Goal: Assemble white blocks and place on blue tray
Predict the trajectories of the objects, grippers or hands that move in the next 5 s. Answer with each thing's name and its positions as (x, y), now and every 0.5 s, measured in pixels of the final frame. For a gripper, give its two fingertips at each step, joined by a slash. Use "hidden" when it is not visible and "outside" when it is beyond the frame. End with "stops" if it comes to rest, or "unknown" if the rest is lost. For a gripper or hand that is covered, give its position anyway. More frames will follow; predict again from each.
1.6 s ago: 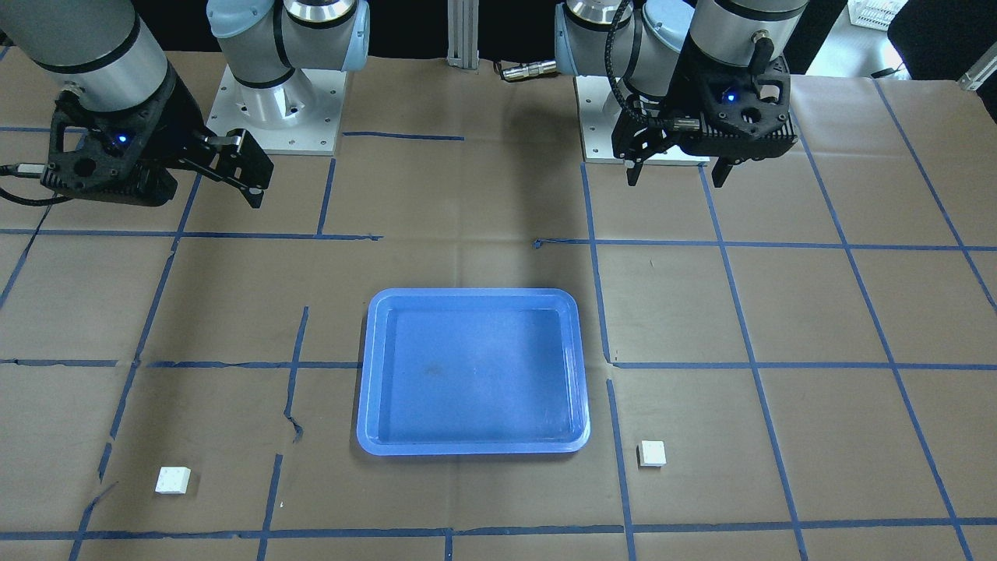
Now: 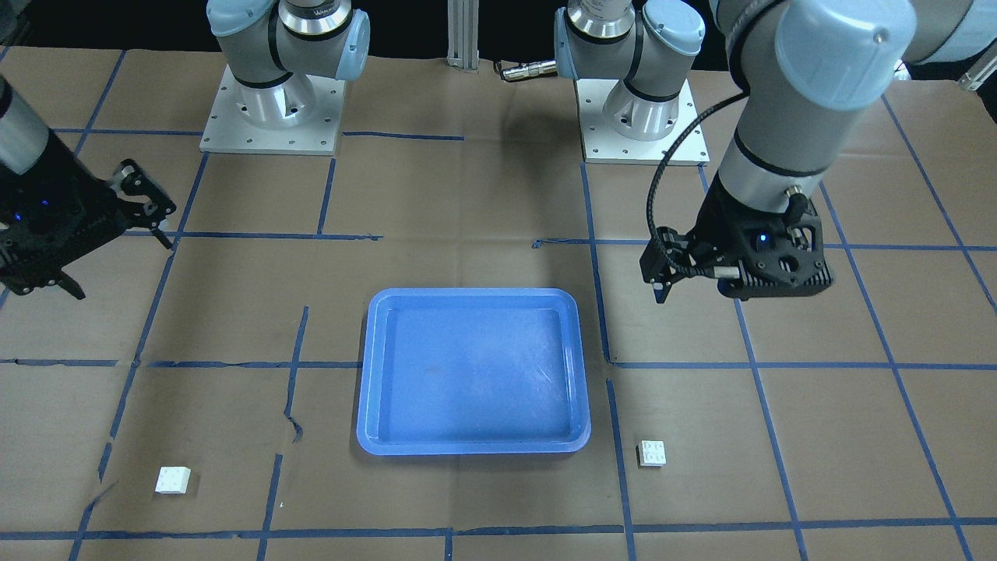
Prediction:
small white block: (173, 480) (173, 480) (173, 480) (173, 480) (173, 480) (173, 480) (171, 480) (168, 480) (160, 472) (191, 435) (246, 383)
small white block: (651, 453) (651, 453) (651, 453) (651, 453) hidden hidden hidden hidden hidden hidden (483, 351)
robot's left gripper: (735, 296)/(659, 298) (709, 410)/(643, 413) (682, 451)/(623, 452) (673, 461)/(624, 461) (662, 456)/(639, 456) (608, 401)/(584, 396) (513, 358)/(495, 343) (494, 367)/(487, 347) (483, 365)/(480, 346) (477, 365)/(474, 342) (471, 359)/(464, 306)
robot's right gripper: (165, 246)/(85, 292) (117, 290)/(69, 361) (96, 360)/(73, 433) (132, 416)/(111, 487) (166, 450)/(142, 519) (179, 450)/(158, 515) (177, 456)/(162, 505) (173, 468)/(165, 493) (156, 462)/(146, 489) (195, 420)/(187, 448) (250, 369)/(244, 395)

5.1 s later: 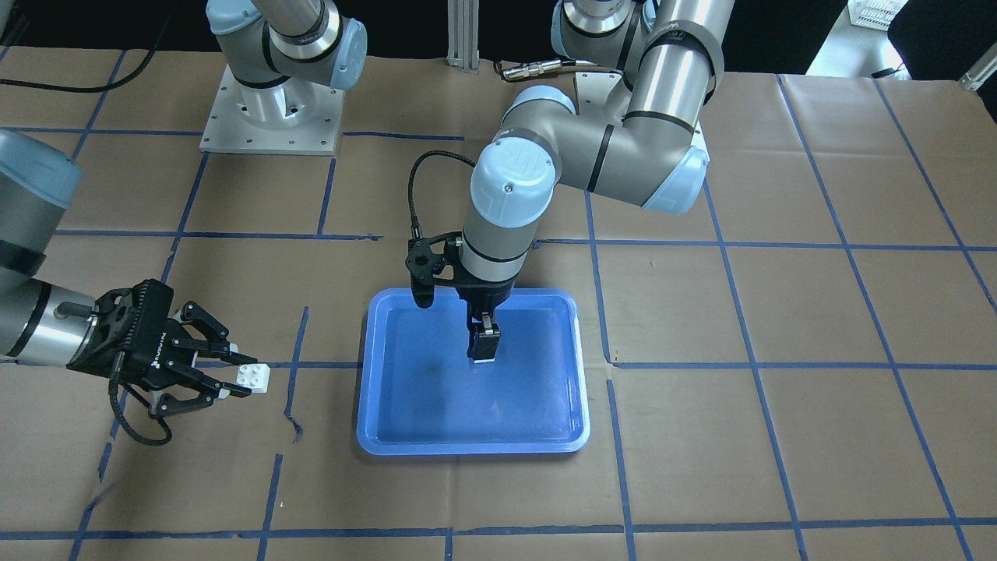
small white block: (252, 377) (341, 378) (412, 377) (436, 368) (455, 361) (459, 358) (463, 355) stops
robot's left gripper: (477, 352)/(469, 298) (556, 252)/(530, 192) (630, 216)/(566, 178) (701, 220)/(623, 215) (703, 222)/(626, 218) (704, 221)/(626, 217) (705, 223)/(627, 219) (709, 223)/(631, 220) stops
robot's right gripper: (258, 367)/(253, 392) (339, 363)/(336, 387) (421, 366)/(417, 388) (448, 357)/(445, 377) (455, 351)/(452, 371) (462, 345)/(460, 364) stops

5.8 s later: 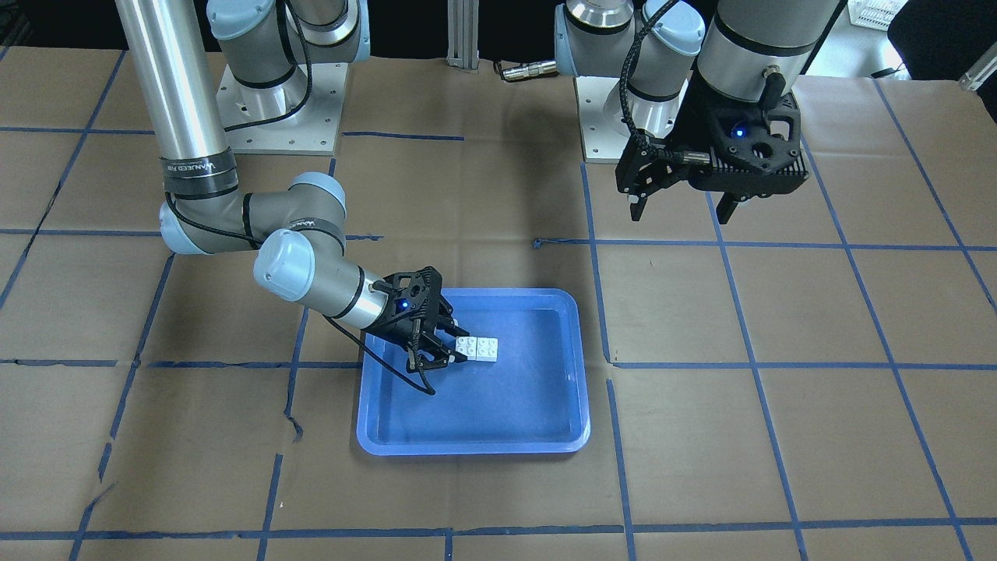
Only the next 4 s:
robot's right gripper: (466, 337)/(464, 358) (466, 335)/(463, 360) (466, 331)/(463, 364) (464, 329)/(455, 383) (445, 327)/(429, 384) (386, 309)/(350, 366) (310, 284)/(243, 319) (270, 228)/(190, 237) (265, 206)/(184, 209)

